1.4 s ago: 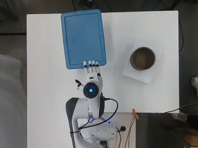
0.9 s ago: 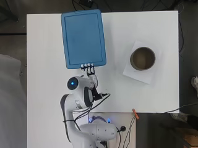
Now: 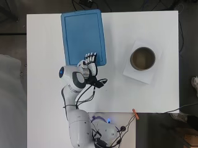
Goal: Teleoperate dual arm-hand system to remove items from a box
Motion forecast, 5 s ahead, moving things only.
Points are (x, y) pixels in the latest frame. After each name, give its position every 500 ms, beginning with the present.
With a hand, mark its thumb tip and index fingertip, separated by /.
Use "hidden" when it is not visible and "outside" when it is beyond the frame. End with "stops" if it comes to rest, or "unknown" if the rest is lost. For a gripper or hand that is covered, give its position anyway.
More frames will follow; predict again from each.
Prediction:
blue plastic lid: (84, 39) (83, 39) (83, 39) (83, 39) (82, 39) (81, 39) (82, 39) (81, 39) (80, 36) (79, 35) (79, 35)
five-fingered robot hand: (85, 64)/(86, 55) (82, 64)/(83, 56) (79, 65)/(80, 56) (76, 65)/(77, 57) (79, 64)/(80, 56) (76, 64)/(76, 54) (74, 64)/(74, 54) (81, 64)/(82, 57) (75, 60)/(78, 50) (73, 60)/(75, 51) (76, 61)/(76, 52)

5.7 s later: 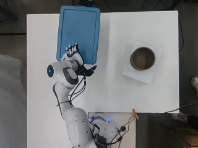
blue plastic lid: (79, 35) (79, 35) (79, 35) (79, 35) (78, 34) (76, 28) (67, 21) hidden (55, 17) stops
five-fingered robot hand: (67, 58)/(67, 48) (84, 58)/(86, 47) (82, 57)/(84, 47) (80, 58)/(82, 47) (76, 57)/(77, 48) (73, 50)/(74, 43) (77, 35)/(75, 29) (80, 36)/(81, 32) (79, 42)/(83, 39) (80, 47)/(83, 41) (84, 51)/(86, 43)

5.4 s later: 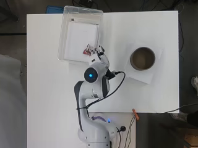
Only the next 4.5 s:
red snack packet: (88, 52) hidden (92, 54) hidden hidden hidden (150, 66) (147, 51) (148, 52) hidden
five-fingered robot hand: (87, 54)/(88, 45) (85, 59)/(88, 42) (84, 51)/(88, 44) (87, 54)/(91, 50) (105, 58)/(109, 53) (128, 63)/(131, 55) (150, 67)/(154, 57) (147, 54)/(146, 44) (148, 55)/(148, 47) (125, 34)/(134, 38)

